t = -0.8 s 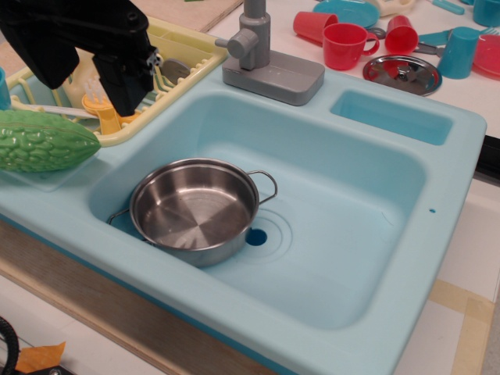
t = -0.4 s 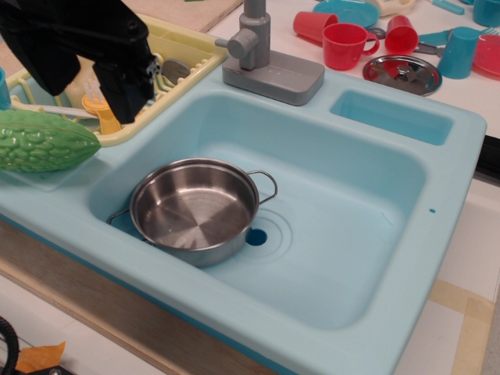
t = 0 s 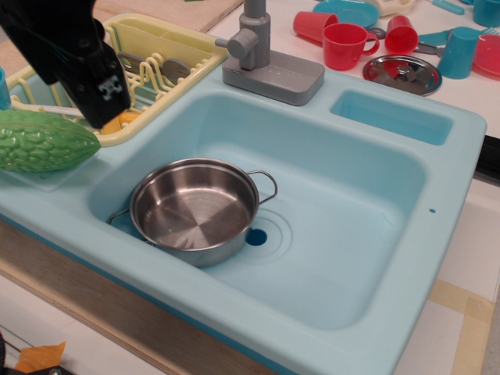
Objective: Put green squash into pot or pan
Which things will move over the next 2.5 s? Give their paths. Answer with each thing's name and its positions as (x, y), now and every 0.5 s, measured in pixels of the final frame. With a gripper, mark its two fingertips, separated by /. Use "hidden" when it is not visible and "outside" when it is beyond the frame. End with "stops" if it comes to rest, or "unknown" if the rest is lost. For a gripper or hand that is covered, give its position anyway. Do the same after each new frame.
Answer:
green bumpy squash: (33, 141) (33, 141) (33, 141) (37, 140) (57, 139) (76, 138)
black robot gripper: (109, 120)/(54, 80) (66, 104)/(42, 65) (34, 129)/(20, 81) (41, 146)/(29, 96) (65, 155)/(50, 105) (90, 165)/(71, 115)

